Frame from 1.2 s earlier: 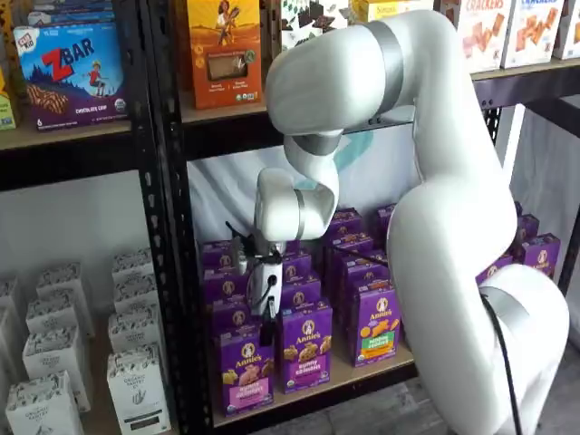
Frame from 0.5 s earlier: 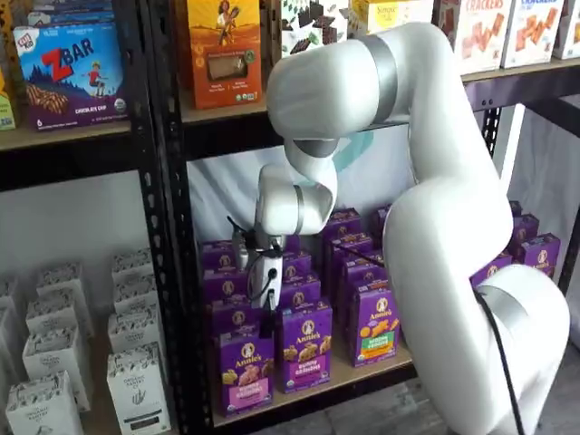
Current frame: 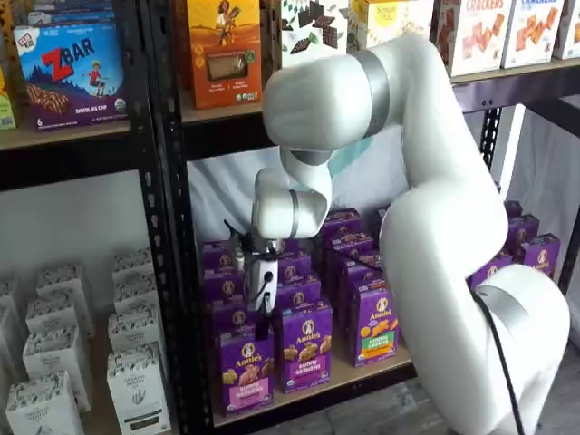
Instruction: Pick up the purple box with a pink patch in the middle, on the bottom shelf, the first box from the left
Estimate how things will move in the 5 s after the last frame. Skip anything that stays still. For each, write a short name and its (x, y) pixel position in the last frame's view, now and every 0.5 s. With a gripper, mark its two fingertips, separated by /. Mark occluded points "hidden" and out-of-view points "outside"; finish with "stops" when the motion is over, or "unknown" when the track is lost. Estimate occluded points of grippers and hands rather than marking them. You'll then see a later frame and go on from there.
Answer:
robot gripper: (261, 340)/(258, 327) (260, 347)/(258, 334) (260, 354)/(257, 340) (259, 360)/(256, 346) (259, 364)/(256, 349) (259, 364)/(256, 352) (258, 363)/(256, 354) (258, 362)/(256, 354) (258, 361)/(256, 353) (261, 359)/(259, 351) (265, 357)/(263, 349)

